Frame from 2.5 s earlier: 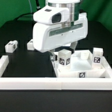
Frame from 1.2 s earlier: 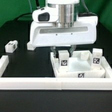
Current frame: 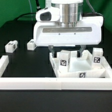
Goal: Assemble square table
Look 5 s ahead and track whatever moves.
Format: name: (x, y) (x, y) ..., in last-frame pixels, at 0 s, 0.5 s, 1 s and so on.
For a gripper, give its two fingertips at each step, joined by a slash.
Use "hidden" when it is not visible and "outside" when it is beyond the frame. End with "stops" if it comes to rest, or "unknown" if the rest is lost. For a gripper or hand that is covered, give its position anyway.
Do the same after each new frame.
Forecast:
white square tabletop: (77, 65) (77, 65) (77, 65) (77, 65) (77, 65) (77, 66) (80, 67) stops
white table leg: (65, 62) (65, 62) (65, 62) (65, 61) (65, 61) (64, 62) (64, 62) (63, 62) stops
white table leg: (97, 59) (97, 59) (97, 59) (97, 59) (97, 59) (96, 60) (99, 62) (99, 63) (98, 64) stops
gripper: (57, 57)/(77, 57) (58, 59)/(75, 55) (58, 60)/(72, 54) (59, 59)/(66, 55) (59, 58)/(64, 55) (57, 58)/(66, 56) (60, 57)/(69, 57) (60, 56)/(69, 58) (55, 56)/(73, 58) (55, 58)/(74, 56) (56, 59)/(72, 55)

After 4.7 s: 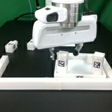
white square tabletop: (80, 67) (80, 67) (81, 67) (80, 67) (77, 67) stops
white table leg: (62, 63) (63, 63) (63, 62) (62, 62) (59, 62) stops
white table leg: (98, 64) (98, 64) (99, 63) (98, 63) (95, 65) stops
gripper: (56, 59)/(74, 55) (57, 60)/(71, 54) (58, 59)/(67, 55) (57, 58)/(65, 55) (53, 58)/(63, 55) (49, 50)/(67, 48) (50, 49)/(68, 48) (51, 44)/(70, 43) (51, 43)/(70, 43) (57, 43)/(72, 46) (60, 43)/(73, 47)

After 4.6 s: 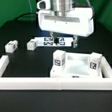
white square tabletop: (77, 67) (77, 67) (77, 67) (77, 67) (77, 67) (77, 67) (77, 67) (78, 67) (81, 68) (76, 65) (74, 64)
white table leg: (59, 62) (59, 62) (59, 62) (59, 62) (59, 62) (59, 62) (59, 62) (61, 62) (64, 64) (63, 63) (64, 62)
white table leg: (95, 65) (95, 65) (95, 65) (95, 65) (95, 65) (95, 65) (95, 65) (97, 65) (100, 64) (96, 61) (95, 58)
gripper: (58, 43)/(73, 46) (61, 43)/(73, 47) (65, 43)/(71, 48) (69, 42)/(70, 48) (73, 46)/(74, 53) (76, 52)/(77, 60) (74, 54)/(76, 62) (74, 58)/(74, 59) (74, 58)/(74, 59) (68, 55)/(68, 56) (62, 54)/(62, 55)

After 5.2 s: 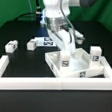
white square tabletop: (73, 64) (70, 61) (69, 59) (68, 56) (67, 55) (65, 55) (63, 56) (58, 56) (64, 59) (71, 61) (75, 63)
white table leg: (65, 62) (70, 62) (76, 57) (81, 53) (84, 49) (84, 46) (82, 43) (75, 42) (77, 43) (82, 45) (86, 46)
white table leg: (95, 57) (93, 53) (87, 48) (80, 43) (73, 40) (66, 39) (58, 39) (48, 40) (50, 43) (55, 45) (59, 46)
gripper: (61, 54)/(62, 55) (53, 54)/(54, 55) (48, 55)/(49, 55) (47, 55)/(48, 55) (51, 57)/(52, 57) (50, 58)/(51, 57) (58, 64)/(59, 63) (57, 65)/(57, 64) (67, 68)/(67, 67) (71, 72)/(71, 70) (83, 75)/(82, 74)

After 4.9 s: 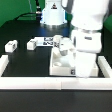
white square tabletop: (74, 62) (80, 65) (81, 66) stops
white table leg: (85, 46) (91, 49) (92, 49) stops
white table leg: (58, 45) (63, 48) (64, 49) stops
gripper: (77, 73)/(77, 72) (86, 78)/(86, 77) (85, 79)/(84, 74) (83, 75)/(81, 62) (77, 60)/(76, 50) (70, 53)/(72, 44) (66, 53)/(75, 45) (53, 39)/(68, 35) (45, 35)/(61, 33) (41, 33)/(58, 31) (26, 31)/(42, 29)

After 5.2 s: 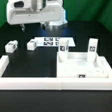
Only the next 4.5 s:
gripper: (26, 31)/(42, 29) (22, 32)/(37, 31) (22, 35)/(37, 35) (22, 35)/(37, 35) (23, 37)/(38, 37) (23, 40)/(38, 40) (23, 46)/(37, 45) (24, 46)/(38, 46) (24, 45)/(38, 45) (28, 46)/(34, 46)

